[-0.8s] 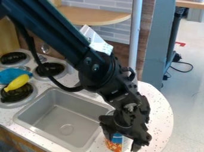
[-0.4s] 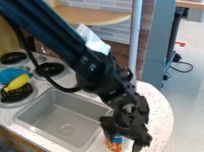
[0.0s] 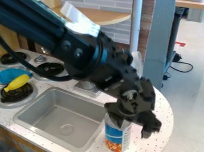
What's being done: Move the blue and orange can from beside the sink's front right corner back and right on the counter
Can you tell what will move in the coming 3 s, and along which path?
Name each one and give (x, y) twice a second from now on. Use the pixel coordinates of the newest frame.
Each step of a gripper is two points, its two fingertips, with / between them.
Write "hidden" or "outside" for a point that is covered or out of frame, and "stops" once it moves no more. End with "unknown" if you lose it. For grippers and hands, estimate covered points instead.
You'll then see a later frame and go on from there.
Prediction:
blue and orange can: (118, 132) (118, 132) (118, 132) (119, 131) (129, 122) (139, 115) (144, 111)
black robot gripper: (120, 128)/(145, 137) (99, 144)/(125, 149) (96, 149)/(120, 151) (103, 142)/(124, 149) (115, 130)/(135, 138) (125, 119)/(144, 126) (129, 111)/(148, 117)

